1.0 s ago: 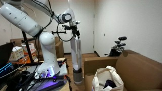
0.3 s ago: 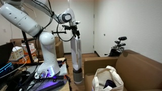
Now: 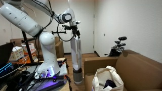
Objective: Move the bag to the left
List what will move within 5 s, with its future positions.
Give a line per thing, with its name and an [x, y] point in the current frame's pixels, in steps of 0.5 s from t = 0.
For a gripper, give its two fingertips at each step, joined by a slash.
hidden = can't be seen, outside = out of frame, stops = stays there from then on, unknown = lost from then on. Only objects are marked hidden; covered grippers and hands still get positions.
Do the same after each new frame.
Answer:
gripper: [79, 38]/[76, 38] [84, 40]/[81, 38] [91, 45]/[89, 42] [96, 50]/[96, 47] [95, 51]/[95, 48] [99, 58]/[100, 55] [101, 68]/[102, 64] [102, 70]/[101, 66] [102, 71]/[100, 66] [101, 73]/[99, 68] [100, 74]/[99, 71]

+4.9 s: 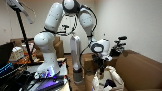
cream canvas tote bag: [108, 82] [109, 82] [109, 82] [107, 77] [106, 73] [105, 71] [104, 72] [102, 73] [101, 74] [100, 74] [99, 74]
gripper: [100, 75]/[99, 71] [102, 73]/[101, 72] [104, 69]/[104, 69] [103, 61]/[103, 61] [102, 57]/[102, 57] [101, 57]/[101, 57] [101, 61]/[101, 61] [98, 63]/[98, 63] [96, 64]/[95, 64] [97, 64]/[93, 64] [97, 58]/[92, 58]

